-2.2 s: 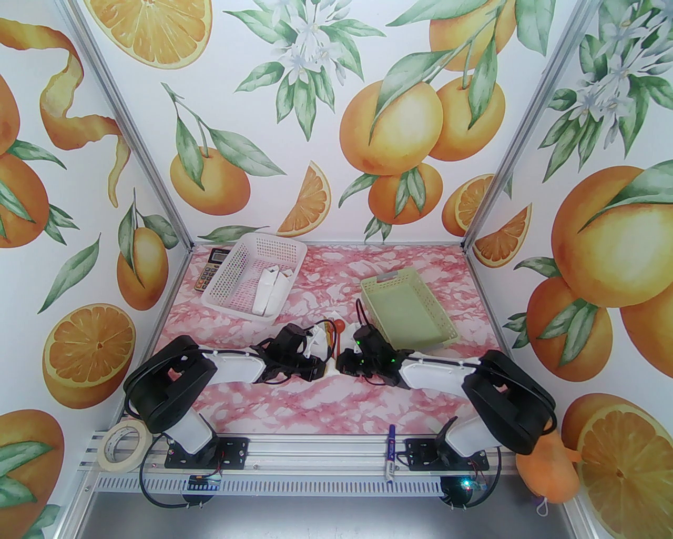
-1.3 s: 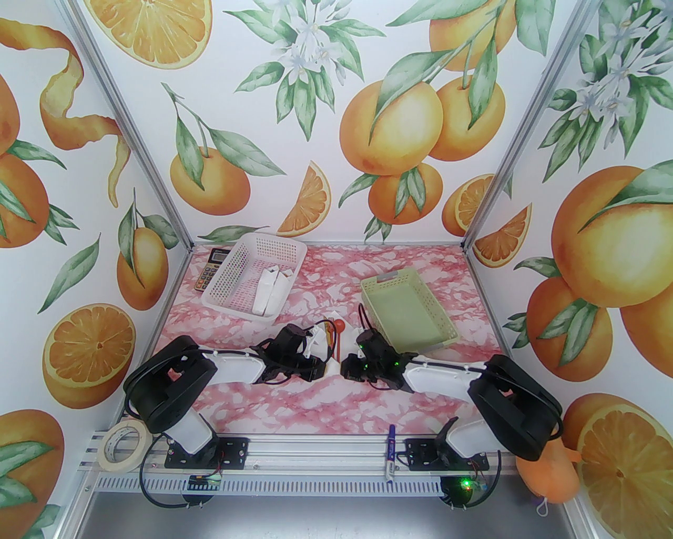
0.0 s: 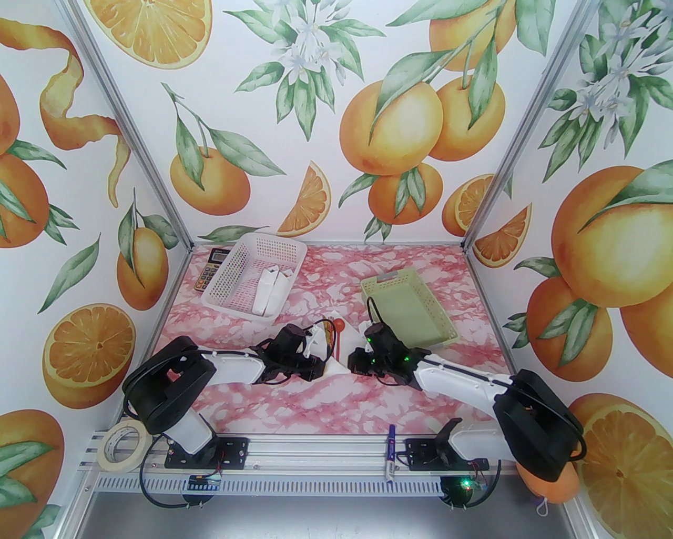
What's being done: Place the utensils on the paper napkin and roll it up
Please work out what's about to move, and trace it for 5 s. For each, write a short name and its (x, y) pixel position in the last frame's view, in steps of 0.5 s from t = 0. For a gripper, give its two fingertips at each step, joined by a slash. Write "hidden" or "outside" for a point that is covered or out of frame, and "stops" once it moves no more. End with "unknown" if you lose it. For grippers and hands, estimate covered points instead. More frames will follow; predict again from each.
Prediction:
right gripper: (348, 367)/(349, 358) (341, 370)/(342, 362) (339, 372)/(340, 363) (339, 372)/(340, 363) (339, 372)/(340, 363) (339, 372)/(340, 363) (339, 371)/(340, 363) (341, 367)/(342, 358) (349, 356)/(350, 346) (347, 354)/(348, 344) (346, 351)/(347, 341)

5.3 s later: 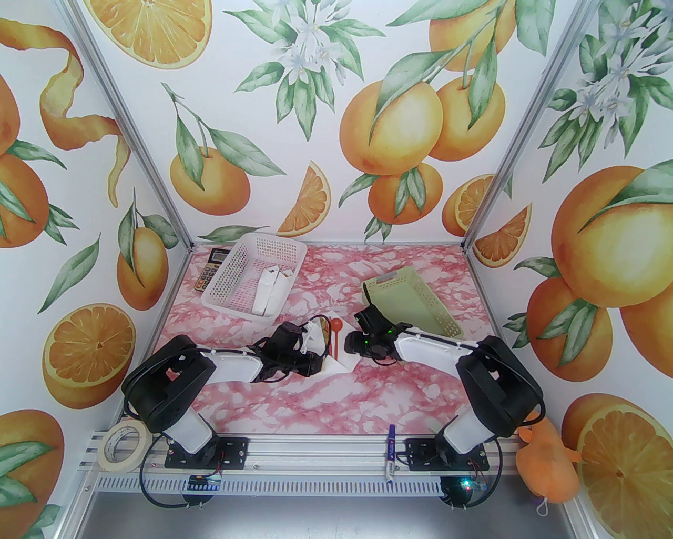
right gripper: (345, 349)/(346, 340) (340, 353)/(341, 347) (339, 353)/(340, 347) (341, 347)/(342, 342) (345, 340)/(346, 335) (349, 342)/(350, 337) (339, 344)/(340, 339) (328, 347)/(329, 341) (322, 349)/(323, 343) stops

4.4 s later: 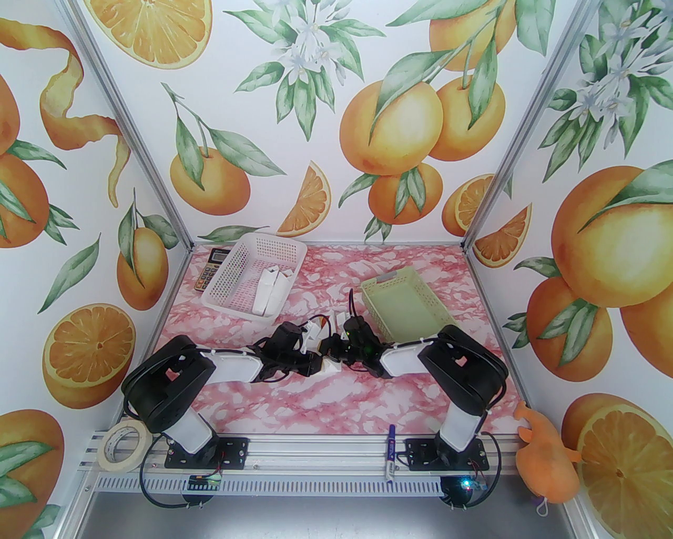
left gripper: (320, 369)/(322, 361) (313, 364)/(316, 355) (310, 357)/(311, 348) (306, 351)/(306, 342) stops
right gripper: (320, 351)/(321, 345) (318, 349)/(319, 344) (315, 347)/(317, 342) (313, 344)/(314, 339) (314, 344)/(316, 339) (316, 345)/(317, 339) (316, 347)/(317, 339) (323, 352)/(324, 344) (323, 364)/(324, 356) (324, 370)/(325, 361) (326, 370)/(327, 361)

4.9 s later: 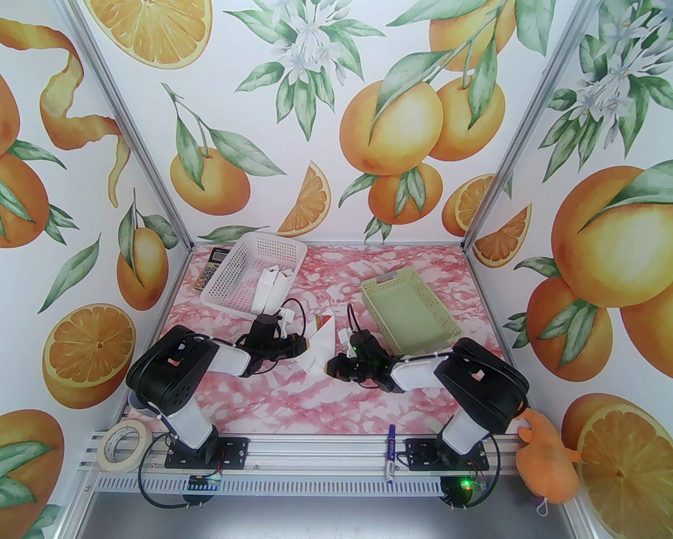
right gripper: (326, 372)/(327, 363) (328, 362)/(329, 354) (326, 363)/(327, 355) (331, 371)/(332, 362) (340, 354)/(341, 344) (333, 342)/(334, 334) (333, 343)/(334, 334) (332, 336)/(333, 328) (332, 331)/(333, 323) (332, 330)/(333, 322) (331, 324)/(333, 317)

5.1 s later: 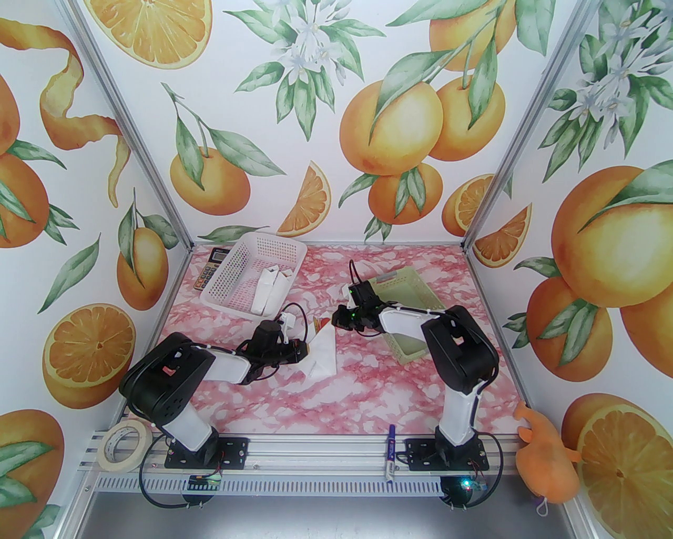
right gripper: (331, 323)/(332, 316) (331, 324)/(332, 317) (334, 335)/(335, 327) (337, 346)/(338, 337) (336, 353)/(336, 344) (322, 355)/(320, 346) (314, 357)/(310, 347) (314, 358)/(311, 348) (314, 359)/(311, 348) (318, 359)/(315, 348) (321, 359)/(318, 348)

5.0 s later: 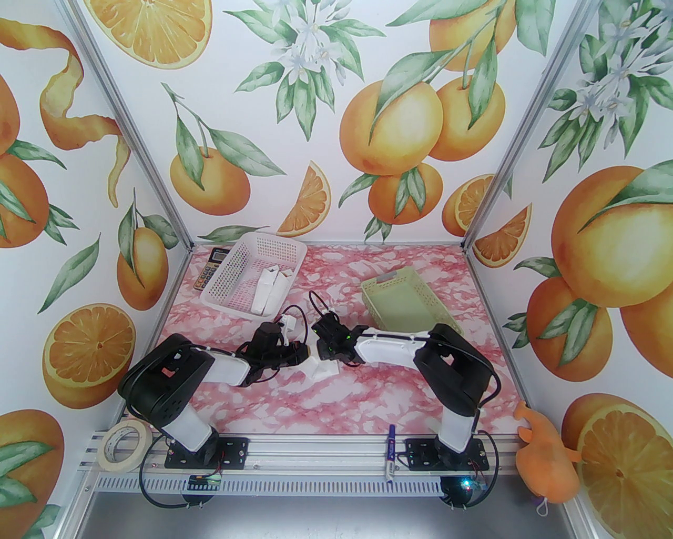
left gripper: (308, 356)/(308, 347) (308, 356)/(308, 347) (308, 356)/(308, 347) (307, 356)/(307, 347) (307, 356)/(307, 347) (307, 356)/(307, 347) (306, 356)/(306, 348) (299, 353)/(299, 345) (287, 347)/(286, 338) stops
right gripper: (321, 359)/(318, 348) (324, 356)/(322, 346) (328, 357)/(327, 347) (333, 362)/(334, 352) (335, 367)/(336, 358) (335, 370)/(336, 362) stops

